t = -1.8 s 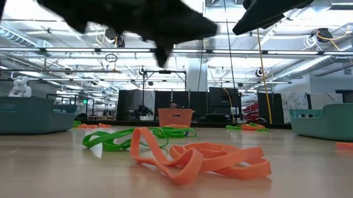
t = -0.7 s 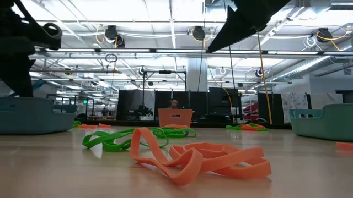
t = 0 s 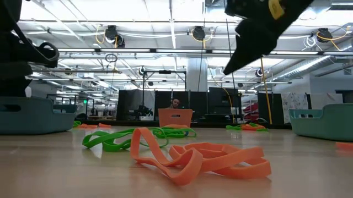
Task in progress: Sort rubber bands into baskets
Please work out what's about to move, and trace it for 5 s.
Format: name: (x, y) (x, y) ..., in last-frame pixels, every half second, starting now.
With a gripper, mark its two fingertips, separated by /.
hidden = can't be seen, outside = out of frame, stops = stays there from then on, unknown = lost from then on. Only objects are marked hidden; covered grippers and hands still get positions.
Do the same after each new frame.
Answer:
orange rubber band: (175, 127) (175, 127) (175, 127) (175, 127) (175, 127) (175, 127) (177, 127) (179, 127) (179, 127) (175, 121) (167, 116)
robot's left gripper: (23, 118)/(23, 119) (40, 94)/(40, 96) (68, 75)/(69, 75) (152, 95)/(153, 94) (170, 102)/(172, 104) (169, 122)/(170, 125) (168, 124)/(169, 128) (171, 129)/(172, 134) (172, 132)/(173, 135) (177, 114)/(177, 114) (173, 83)/(173, 83)
robot's right gripper: (226, 73)/(228, 71) (233, 83)/(235, 80) (242, 87)/(242, 84) (244, 85)/(244, 81) (243, 86)/(242, 82) (242, 87)/(242, 83) (239, 85)/(239, 81) (235, 84)/(235, 80) (232, 83)/(232, 79) stops

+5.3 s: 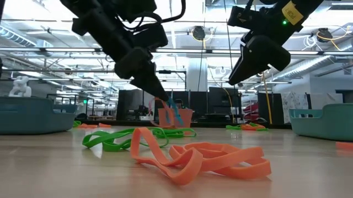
blue rubber band: (174, 112) (164, 125) (167, 125) (167, 125) (169, 125) (110, 105) (60, 91) (51, 103) hidden hidden hidden
orange rubber band: (162, 113) (172, 128) stops
robot's left gripper: (167, 99)/(166, 100) (158, 104)/(156, 107) (156, 124)/(154, 128) (156, 126)/(154, 129) (158, 124)/(158, 124) (116, 87)/(116, 87) (53, 83)/(53, 83) (43, 95)/(43, 96) (43, 91)/(41, 93) (96, 55)/(91, 49) (141, 42)/(122, 33)
robot's right gripper: (231, 83)/(231, 80) (230, 83)/(230, 79) (229, 82)/(229, 79) (228, 82)/(228, 78) (228, 81)/(227, 78) (228, 82)/(228, 78) (226, 81)/(226, 78) (225, 80)/(225, 77) (223, 79)/(224, 76) (221, 56)/(217, 63) (233, 24)/(226, 38)

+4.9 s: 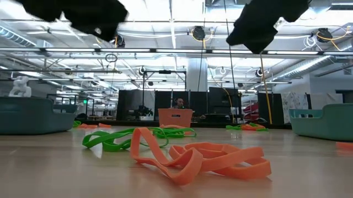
orange rubber band: (166, 157) (166, 157) (166, 157) (163, 158) (156, 111) (163, 83) hidden hidden hidden hidden hidden
robot's left gripper: (126, 19)/(106, 5) (169, 108)/(156, 111) (148, 141)/(130, 147) (150, 153)/(135, 160) (144, 89)/(143, 89) (161, 64)/(161, 64) (166, 93)/(166, 93) (165, 99)/(167, 100) (165, 92)/(169, 94) (163, 80)/(167, 79) (163, 68)/(160, 61)
robot's right gripper: (236, 30)/(229, 43) (237, 26)/(230, 40) (238, 28)/(231, 41) (238, 28)/(231, 41) (239, 28)/(231, 41) (241, 33)/(233, 45) (240, 69)/(236, 71) stops

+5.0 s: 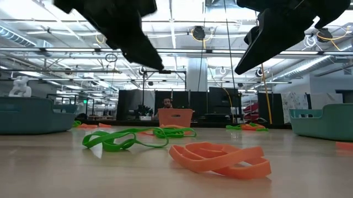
robot's left gripper: (163, 68)/(160, 61) (183, 68)/(169, 55) (176, 95)/(160, 87) outside outside outside outside outside outside outside outside
robot's right gripper: (240, 70)/(237, 73) (233, 63)/(231, 67) (232, 65)/(230, 68) (234, 67)/(232, 70) (234, 67)/(233, 71) (242, 63)/(240, 68) (245, 61)/(243, 67) (243, 58)/(241, 65) (230, 70)/(228, 76) stops

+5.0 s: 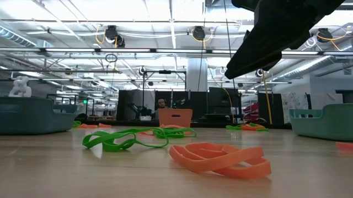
orange rubber band: hidden hidden hidden (83, 61) (160, 80) (178, 96) (180, 109) hidden hidden hidden hidden
robot's left gripper: outside outside outside (99, 55)/(99, 55) (165, 71)/(165, 71) (179, 98)/(179, 98) (176, 110)/(176, 110) (174, 107)/(178, 107) (163, 91)/(166, 91) (134, 90)/(138, 90) (116, 96)/(118, 95)
robot's right gripper: (230, 70)/(227, 76) (229, 70)/(227, 76) (230, 70)/(227, 76) (230, 70)/(226, 75) (224, 82)/(226, 78) (215, 99)/(216, 95) (208, 96)/(210, 93) (210, 97)/(211, 94) (215, 101)/(215, 97) (216, 101)/(215, 96) (234, 85)/(233, 82)

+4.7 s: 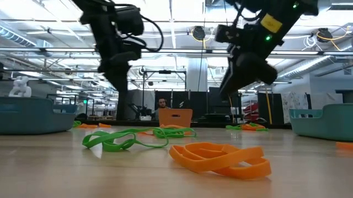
orange rubber band: (104, 125) (104, 125) (104, 125) (104, 125) (104, 125) (103, 125) (101, 125) (134, 109) (166, 93) hidden hidden
robot's left gripper: (123, 94)/(126, 94) (119, 100)/(119, 97) (143, 116)/(141, 116) (123, 112)/(126, 114) (101, 121)/(106, 123) (97, 127)/(102, 129) (97, 129)/(98, 129) (123, 106)/(124, 106) (164, 91)/(164, 91) (171, 100)/(172, 100) (166, 102)/(170, 100)
robot's right gripper: (222, 94)/(221, 90) (231, 77)/(231, 74) (213, 66)/(214, 64) (218, 79)/(219, 76) (219, 86)/(220, 84) (218, 86)/(219, 83) (218, 86)/(219, 83) (215, 83)/(216, 80) (206, 78)/(207, 76) (209, 80)/(211, 77) (235, 103)/(236, 100)

